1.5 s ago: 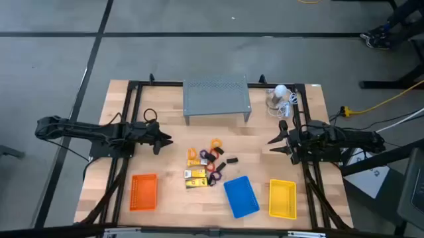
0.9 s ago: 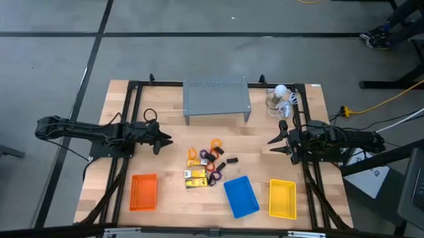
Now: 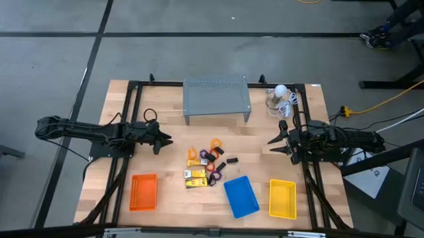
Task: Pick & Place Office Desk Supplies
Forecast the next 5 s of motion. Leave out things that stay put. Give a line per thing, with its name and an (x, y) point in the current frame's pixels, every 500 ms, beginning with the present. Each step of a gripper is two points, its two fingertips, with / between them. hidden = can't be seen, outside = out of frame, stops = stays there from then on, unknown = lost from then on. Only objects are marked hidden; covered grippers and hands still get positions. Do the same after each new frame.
robot's left gripper: (172, 137)/(173, 140) (172, 137)/(173, 141) (172, 137)/(173, 141) (174, 120)/(175, 124) (138, 107)/(134, 115) (140, 104)/(137, 111) (145, 102)/(142, 108) (144, 96)/(139, 100) (176, 104)/(177, 108) (196, 120)/(197, 126) (206, 129)/(207, 135)
robot's right gripper: (269, 150)/(267, 144) (269, 150)/(267, 144) (269, 150)/(267, 144) (269, 150)/(267, 144) (269, 150)/(267, 144) (268, 146)/(267, 139) (267, 130)/(269, 123) (290, 107)/(291, 101) (274, 101)/(272, 100) (271, 83)/(271, 77) (258, 74)/(260, 69)

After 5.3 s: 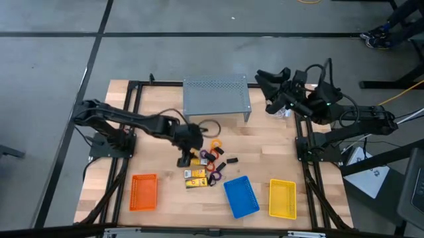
small yellow tube with white cap: (197, 162) (197, 162) (197, 162) (198, 162) (188, 160) (159, 167) hidden hidden hidden hidden hidden
robot's left gripper: (201, 147)/(199, 155) (200, 155)/(199, 163) (201, 157)/(201, 165) (200, 161)/(200, 163) (199, 154)/(199, 156) (154, 166)/(153, 168) (141, 177)/(139, 180) (140, 197)/(137, 198) (142, 198)/(139, 200) (143, 196)/(137, 203) (142, 178)/(137, 186)
robot's right gripper: (255, 76)/(257, 72) (250, 84)/(252, 79) (248, 86)/(250, 81) (248, 85)/(250, 81) (248, 84)/(251, 80) (248, 84)/(251, 80) (244, 84)/(247, 79) stops

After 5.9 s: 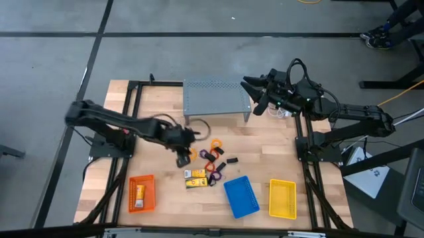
yellow and white glue pack: (195, 174) (195, 174) (195, 174) (195, 174) (195, 174) (189, 169) (175, 155) (152, 173) hidden hidden hidden
robot's left gripper: (191, 149)/(192, 155) (196, 167)/(197, 174) (195, 170)/(197, 176) (193, 177)/(194, 184) (193, 179)/(193, 183) (194, 173)/(194, 175) (174, 158)/(176, 160) (152, 180)/(154, 180) (139, 187)/(139, 190) (134, 179)/(132, 181) (138, 187)/(135, 188)
robot's right gripper: (241, 83)/(243, 78) (238, 89)/(240, 84) (237, 93)/(239, 87) (237, 93)/(239, 88) (238, 90)/(240, 85) (238, 90)/(240, 85) (238, 89)/(240, 84) (238, 89)/(240, 84) (238, 88)/(241, 84) (236, 86)/(239, 82) (226, 90)/(230, 87)

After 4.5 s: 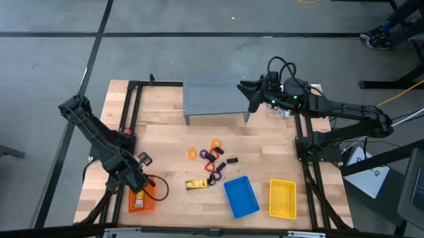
robot's left gripper: (134, 179)/(132, 181) (138, 187)/(135, 188) (148, 191)/(145, 192) (149, 189)/(143, 192) (145, 184)/(139, 190) (170, 159)/(170, 165) (197, 156)/(198, 161) (204, 169)/(204, 175) (197, 178)/(198, 185) (194, 183)/(196, 189) (195, 193)/(196, 195)
robot's right gripper: (236, 86)/(239, 82) (226, 90)/(230, 87) (226, 90)/(229, 87) (226, 90)/(229, 87) (225, 90)/(229, 86) (250, 79)/(252, 73) (288, 101)/(287, 96) (305, 108)/(304, 102) (293, 115)/(291, 110) stops

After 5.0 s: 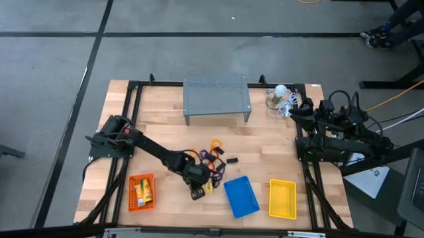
yellow glue pack: (202, 188) (199, 189) (156, 185) (136, 185) (138, 191) (141, 194) stops
robot's left gripper: (195, 193)/(196, 195) (195, 193)/(195, 193) (151, 185)/(151, 185) (132, 180)/(132, 181) (138, 190)/(137, 191) (142, 192)/(139, 195) (149, 180)/(144, 188) (191, 143)/(192, 151) (210, 126)/(214, 132) (205, 137)/(209, 144) (202, 144)/(207, 149)
robot's right gripper: (290, 116)/(288, 111) (288, 118)/(286, 113) (287, 118)/(286, 113) (287, 116)/(287, 111) (287, 116)/(287, 111) (287, 115)/(286, 110) (287, 115)/(286, 110) (288, 110)/(287, 107) (290, 101)/(289, 101) (281, 106)/(281, 104) (258, 112)/(258, 108)

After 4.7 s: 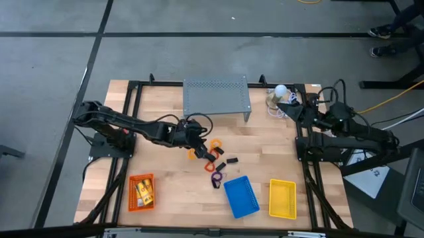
black USB drive: (210, 157) (210, 157) (210, 157) (210, 157) (211, 157) (212, 156) (213, 155) (221, 148) (230, 140) (235, 150) (239, 166)
robot's left gripper: (203, 137)/(207, 143) (202, 151)/(205, 156) (203, 148)/(204, 155) (206, 149)/(205, 157) (213, 156)/(210, 162) (211, 159)/(208, 164) (211, 158)/(211, 158) (208, 158)/(208, 158) (222, 143)/(222, 143) (233, 162)/(232, 162) (233, 180)/(233, 180)
robot's right gripper: (278, 106)/(276, 104) (245, 119)/(246, 113) (244, 137)/(246, 132) (249, 138)/(251, 133) (248, 139)/(251, 134) (248, 137)/(250, 133) (245, 134)/(248, 130) (262, 109)/(263, 104) (305, 97)/(302, 92) (303, 104)/(301, 99) (306, 101)/(304, 96)

